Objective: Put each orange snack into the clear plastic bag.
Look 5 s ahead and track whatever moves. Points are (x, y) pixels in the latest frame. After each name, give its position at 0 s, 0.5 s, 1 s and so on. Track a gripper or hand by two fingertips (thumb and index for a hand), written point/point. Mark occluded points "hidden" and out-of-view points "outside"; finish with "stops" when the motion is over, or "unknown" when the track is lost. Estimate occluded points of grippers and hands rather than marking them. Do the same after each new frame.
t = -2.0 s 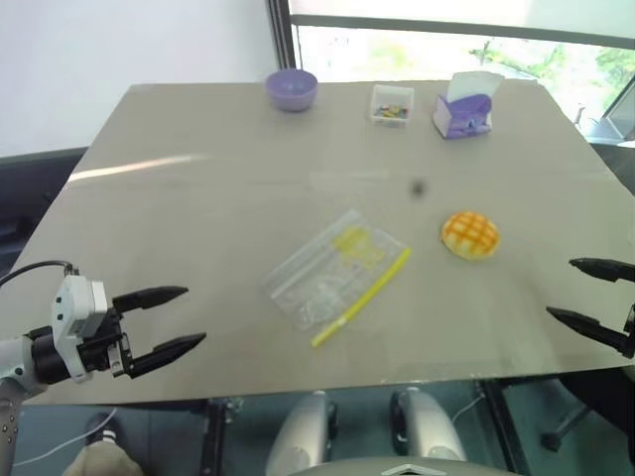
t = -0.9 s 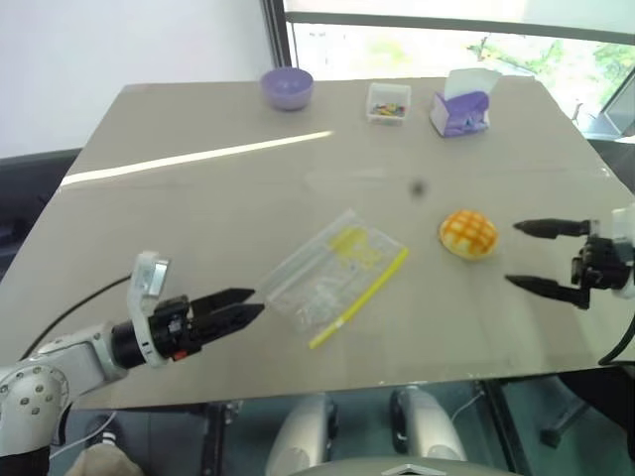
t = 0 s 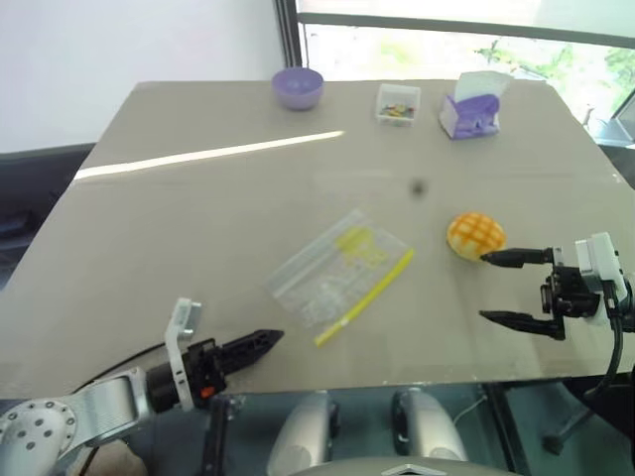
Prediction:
clear plastic zip bag: (339, 277) (342, 277) (344, 277) (360, 265) (359, 233) (357, 225) (356, 217) (347, 213) (334, 210) (327, 192) (328, 189)
round orange bun: (476, 237) (477, 238) (479, 240) (482, 241) (483, 241) (480, 239) (476, 237) (470, 235) (469, 233) (465, 231) (461, 230)
left gripper: (284, 332)/(281, 335) (302, 303)/(292, 320) (317, 287)/(303, 310) (325, 279)/(322, 283) (327, 227)/(324, 231) (319, 219)/(316, 223) (310, 212)/(307, 215) (294, 206)/(284, 224) (240, 170)/(263, 189) (295, 192)/(311, 218) (309, 200)/(320, 209)
right gripper: (480, 258)/(478, 312) (479, 258)/(477, 313) (488, 264)/(484, 321) (476, 258)/(466, 314) (404, 246)/(397, 297) (401, 234)/(396, 267) (399, 221)/(395, 238) (398, 209)/(396, 212) (383, 197)/(380, 200) (365, 178)/(362, 181) (361, 179)/(358, 182)

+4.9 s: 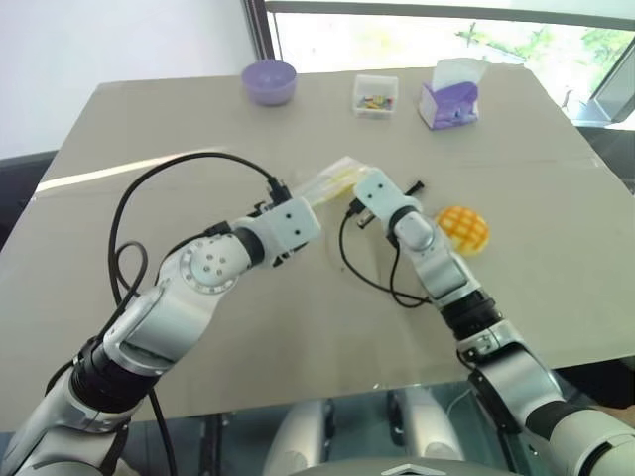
clear plastic zip bag: (327, 188) (331, 190) (336, 190) (336, 190) (333, 194) (329, 194) (333, 195) (333, 199) (331, 202) (332, 206) (332, 211)
left gripper: (307, 201)/(319, 211) (316, 198)/(323, 203) (324, 199)/(328, 202) (323, 199)/(332, 207) (321, 209)/(324, 212) (306, 201)/(307, 204) (297, 195)/(298, 198) (296, 197)/(296, 200) (299, 203)/(299, 206) (300, 212)/(300, 215) (301, 218)/(301, 221)
right gripper: (361, 178)/(358, 181) (360, 180)/(357, 183) (359, 184)/(356, 187) (360, 184)/(357, 187) (359, 186)/(356, 189) (356, 189)/(352, 193) (353, 188)/(351, 192) (350, 195)/(348, 199) (358, 196)/(356, 200) (358, 206)/(356, 210) (351, 214)/(349, 218)
human hand: outside (596, 412)/(599, 421) (584, 410)/(589, 419) (585, 405)/(591, 415) (586, 404)/(592, 415) (587, 404)/(594, 415) (591, 404)/(597, 415) (591, 403)/(597, 415) (592, 403)/(598, 415) (599, 403)/(604, 416) (604, 404)/(609, 417)

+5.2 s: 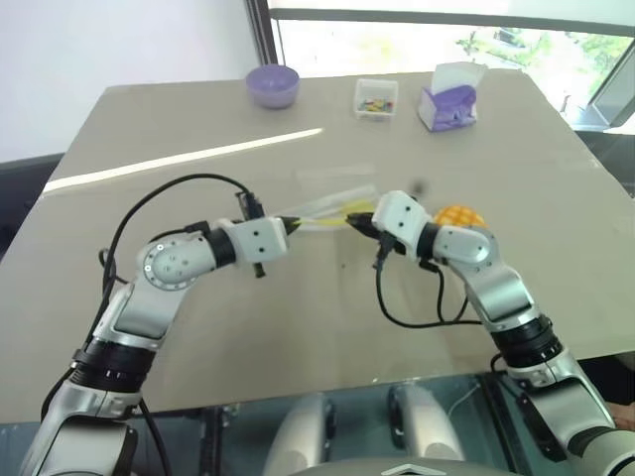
clear plastic zip bag: (332, 212) (333, 213) (335, 215) (336, 216) (335, 217) (336, 218) stops
left gripper: (301, 219)/(301, 222) (302, 223)/(302, 226) (303, 226)/(303, 228) (304, 226)/(304, 229) (304, 227)/(304, 230) (306, 229)/(306, 232) (308, 231)/(308, 234) (310, 229)/(310, 232) (309, 223)/(310, 226) (313, 230)/(313, 234) (317, 236)/(316, 241)
right gripper: (347, 215)/(345, 219) (342, 221)/(340, 225) (343, 219)/(342, 224) (356, 225)/(354, 229) (375, 233)/(373, 237) (351, 233)/(350, 237) (338, 230)/(337, 234) (345, 226)/(344, 229) (356, 230)/(354, 233) (362, 227)/(360, 231) (368, 225)/(366, 228)
human hand: (605, 405)/(610, 417) (607, 406)/(612, 418) (611, 407)/(615, 419) (617, 409)/(621, 419) outside outside (615, 410)/(619, 420) (616, 410)/(620, 421) (618, 410)/(621, 421) (611, 412)/(612, 424) (604, 414)/(604, 426)

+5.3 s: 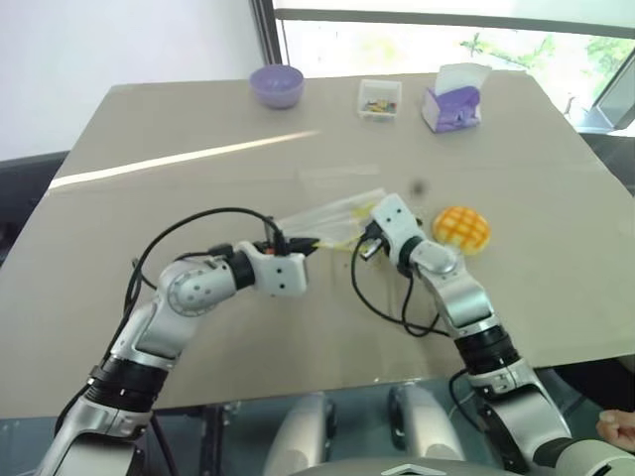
clear plastic zip bag: (337, 222) (341, 213) (345, 204) (348, 195) (352, 192) (354, 192) (361, 195) (366, 203) (370, 214) stops
round orange bun: (460, 229) (460, 230) (459, 230) (458, 231) (460, 233) (454, 222) (404, 210) (374, 206) (365, 212) stops
left gripper: (319, 240)/(319, 246) (319, 228)/(318, 233) (315, 214)/(315, 219) (312, 201)/(313, 204) (310, 195)/(311, 198) (310, 194)/(311, 197) (319, 194)/(320, 197) (335, 209)/(335, 213) (327, 205)/(328, 208) (321, 196)/(322, 199) (321, 192)/(322, 195)
right gripper: (372, 223)/(369, 227) (374, 212)/(366, 226) (382, 197)/(369, 225) (390, 182)/(372, 223) (459, 214)/(431, 241) (457, 213)/(437, 228) (404, 205)/(393, 220) (378, 198)/(362, 215) (390, 198)/(374, 225) (418, 203)/(404, 236) (424, 216)/(413, 243)
human hand: (600, 416)/(598, 427) (606, 414)/(605, 426) (615, 413)/(616, 425) (624, 412)/(626, 423) outside outside outside outside outside outside outside

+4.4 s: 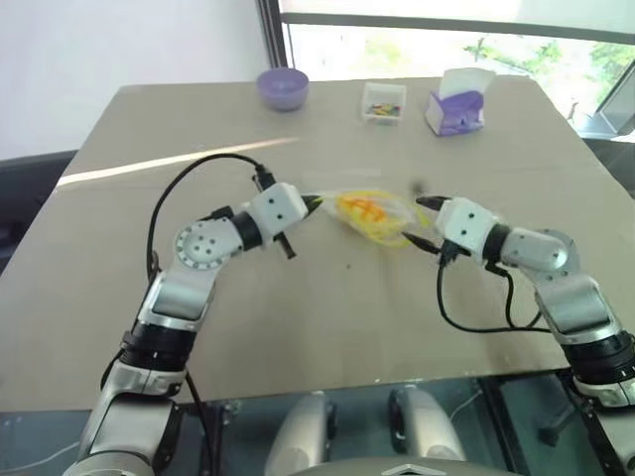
clear plastic zip bag: (371, 215) (371, 212) (370, 211) (372, 196) (378, 209) (380, 199) (378, 217) (375, 234) stops
round orange bun: (363, 211) (364, 209) (365, 209) (373, 204) (382, 224) (385, 218) (381, 221) (377, 224) stops
left gripper: (321, 196)/(322, 199) (321, 192)/(322, 195) (321, 192)/(322, 195) (320, 169)/(321, 173) (330, 163)/(331, 167) (338, 142)/(339, 146) (338, 191)/(338, 195) (337, 240)/(337, 244) (337, 233)/(337, 237) stops
right gripper: (416, 200)/(402, 233) (425, 215)/(413, 246) (420, 219)/(415, 232) (435, 182)/(433, 188) (453, 190)/(451, 195) (451, 179)/(450, 184) (455, 214)/(450, 228) (458, 249)/(450, 272) (390, 223)/(382, 249) (347, 223)/(343, 243) (343, 230)/(341, 240)

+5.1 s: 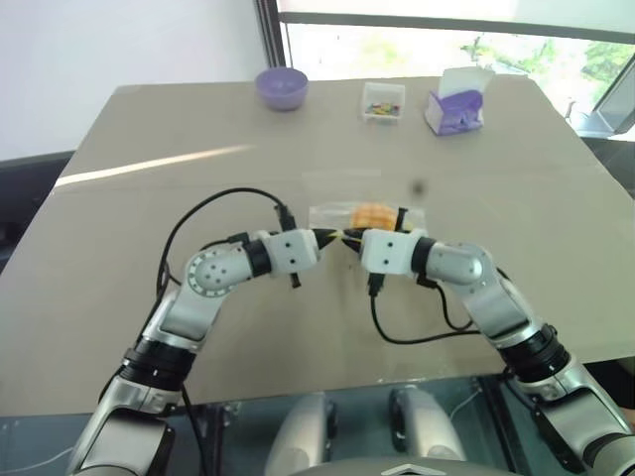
clear plastic zip bag: (371, 231) (371, 231) (372, 229) (372, 227) (373, 226) (374, 226) (369, 226) (367, 227) (367, 225) (367, 225) (378, 179)
round orange bun: (375, 224) (375, 224) (376, 225) (377, 226) (378, 226) (378, 226) (372, 224) (370, 223) (370, 222) (372, 223) (379, 194)
left gripper: (337, 231)/(337, 235) (337, 231)/(337, 235) (339, 232)/(339, 237) (340, 234)/(340, 239) (340, 235)/(340, 239) (340, 235)/(340, 239) (328, 227)/(328, 231) (324, 224)/(324, 228) (325, 223)/(325, 227) (327, 221)/(327, 225) (324, 132)/(325, 137)
right gripper: (343, 231)/(341, 239) (340, 230)/(338, 240) (361, 232)/(360, 240) (381, 235)/(381, 241) (403, 237)/(403, 243) (426, 238)/(424, 244) (451, 236)/(445, 253) (438, 249)/(430, 269) (418, 248)/(414, 259) (426, 243)/(423, 248) (454, 148)/(452, 154)

